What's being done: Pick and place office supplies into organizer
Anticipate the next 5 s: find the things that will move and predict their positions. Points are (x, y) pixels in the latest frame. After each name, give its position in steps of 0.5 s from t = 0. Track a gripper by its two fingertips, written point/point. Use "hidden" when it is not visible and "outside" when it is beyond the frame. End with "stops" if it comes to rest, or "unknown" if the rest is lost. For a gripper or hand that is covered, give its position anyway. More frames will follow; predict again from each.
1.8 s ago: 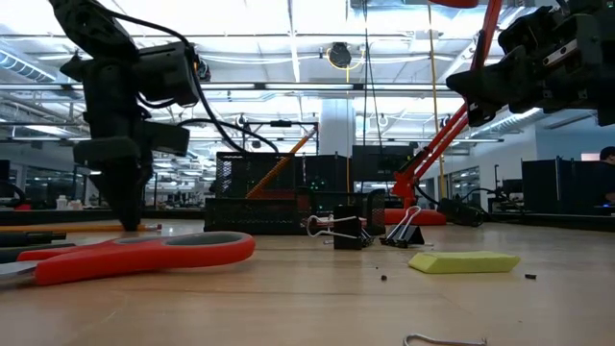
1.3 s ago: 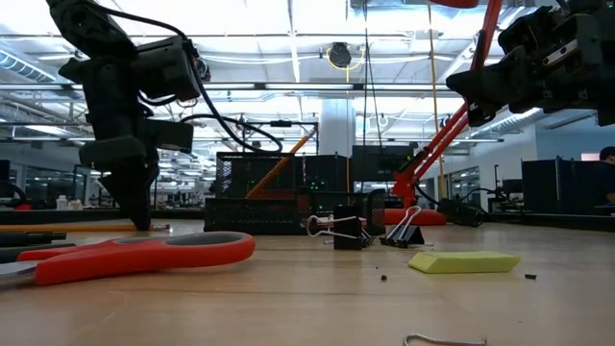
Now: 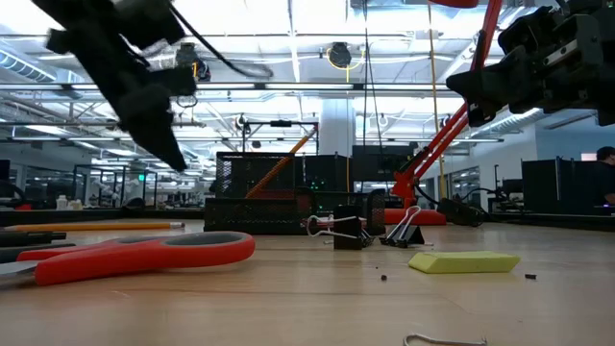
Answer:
black mesh desk organizer: (291, 197) (273, 179) (265, 172) (265, 174) (265, 198) (275, 201) (289, 201) (291, 201) (288, 200) (279, 199) (273, 199)
yellow pencil: (275, 170) (275, 170) (265, 162) (250, 149) (267, 157) (280, 161) (294, 160) (296, 160) (292, 162) (281, 167) (271, 171)
black binder clip: (404, 231) (404, 231) (404, 231) (404, 231) (404, 231) (417, 231) (437, 232) stops
black binder clip: (359, 232) (359, 232) (359, 232) (359, 232) (360, 232) (371, 232) (389, 232) stops
robot's left gripper: (185, 171)/(186, 171) (175, 194)/(175, 198) (162, 219)/(159, 224) (157, 228)/(155, 234) (166, 221)/(162, 227) (195, 201)/(190, 206) (226, 122)/(227, 125) (199, 78)/(197, 71) (204, 58)/(200, 50) stops
robot's right gripper: (448, 82)/(448, 82) (448, 80)/(448, 80) (448, 85)/(448, 85) (448, 90)/(448, 90) (446, 90)/(446, 90) (446, 83)/(446, 83) (442, 47)/(442, 47) (353, 107)/(353, 107) (356, 174)/(356, 174) (361, 193)/(361, 193) (361, 201)/(361, 201)

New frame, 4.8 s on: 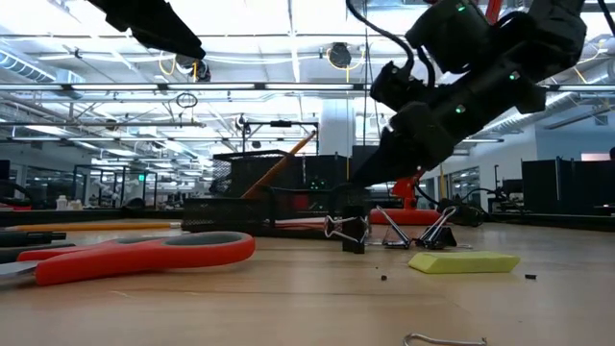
black mesh desk organizer: (273, 199) (273, 198) (274, 198) (277, 198) (285, 198) stops
yellow pencil: (274, 170) (267, 173) (261, 175) (261, 176) (272, 177) stops
robot's left gripper: (205, 56)/(201, 48) (205, 56)/(201, 48) (204, 57)/(199, 49) (200, 62)/(195, 55) (194, 61)/(184, 52) (90, 106)/(63, 90) (19, 172)/outside (16, 200)/outside (50, 210)/(27, 214) (51, 210)/(28, 216) (47, 219)/(22, 227)
robot's right gripper: (360, 198)/(360, 198) (365, 204)/(365, 204) (364, 204)/(364, 204) (354, 194)/(354, 194) (355, 96)/(355, 97) (412, 21)/(412, 21) (420, 27)/(420, 27) stops

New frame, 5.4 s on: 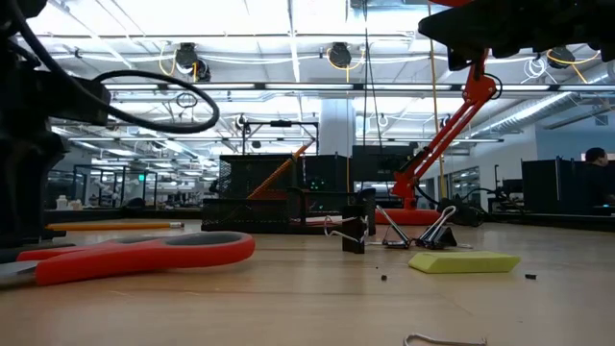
black pen: (24, 235) (24, 235) (25, 235) (47, 216) (124, 156) (231, 77) (262, 70) (260, 114) (260, 146) (258, 166) (257, 179)
robot's left gripper: (40, 234)/(16, 242) (28, 251)/(10, 263) (23, 258)/(15, 262) (41, 252)/(37, 254) (177, 141)/(176, 141) (271, 2)/(270, 1) (273, 37)/(272, 37) (274, 88)/(274, 87) (279, 130)/(279, 130) (280, 153)/(280, 153) (282, 152)/(280, 149)
robot's right gripper: (420, 26)/(420, 26) (420, 26)/(420, 26) (420, 26)/(420, 26) (420, 26)/(420, 26) (420, 24)/(420, 24) (420, 26)/(420, 26) (420, 26)/(420, 26) (415, 29)/(415, 30) (410, 38)/(409, 38) stops

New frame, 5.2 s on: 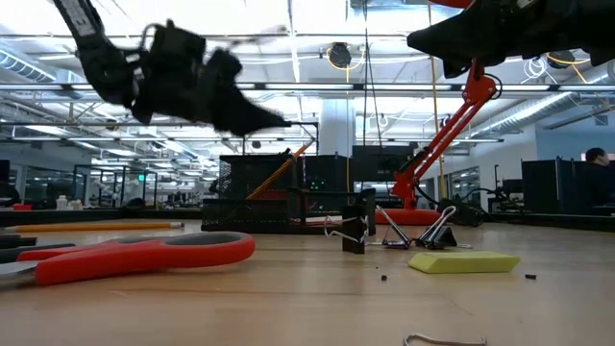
black pen: (10, 242) (10, 242) (10, 242) (10, 242) (30, 222) (80, 171) (130, 121) (186, 79) (253, 50) (270, 114) (273, 145)
robot's left gripper: (285, 123)/(282, 119) (188, 81)/(181, 72) (66, 150)/(54, 141) outside outside outside (41, 215)/(32, 215) (235, 2)/(233, 1) (274, 11)/(274, 10) (282, 95)/(282, 94) (288, 127)/(288, 126)

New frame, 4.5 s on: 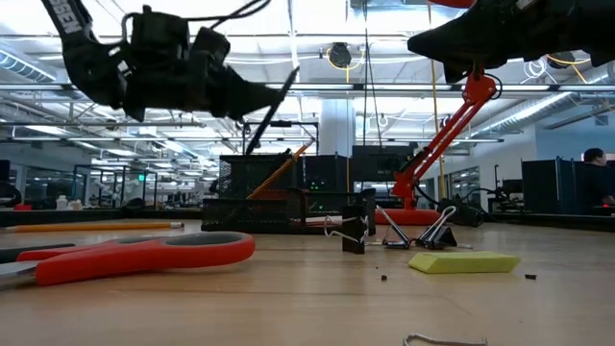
black pen: (270, 114) (273, 145) (270, 161) (265, 173) (259, 185) stops
robot's left gripper: (282, 95)/(282, 94) (288, 127)/(288, 126) (284, 148)/(284, 148) (284, 148)/(284, 146) (261, 104)/(259, 101) (162, 177)/(163, 178) (154, 216)/(149, 222) (145, 235)/(141, 240) (141, 238)/(140, 240) (140, 239)/(140, 239) (156, 226)/(156, 227)

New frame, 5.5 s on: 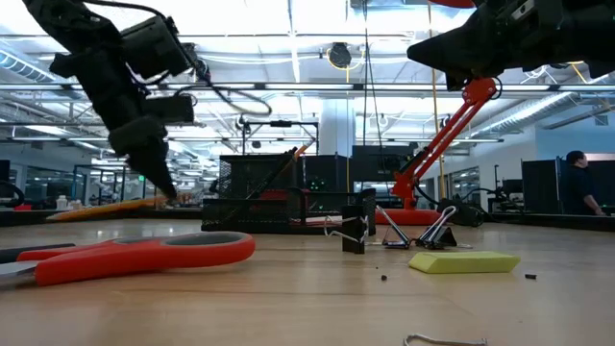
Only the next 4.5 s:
yellow pencil: (119, 207) (190, 118) (264, 63) (288, 109) (284, 135) (279, 148) (275, 158) (274, 162) stops
robot's left gripper: (176, 196)/(176, 196) (224, 97)/(224, 96) (284, 27)/(284, 25) (307, 79)/(308, 78) (307, 100)/(307, 100) (288, 112)/(288, 111) (292, 137)/(293, 136) (292, 149)/(292, 148) (289, 108)/(290, 102) (187, 80)/(184, 71)

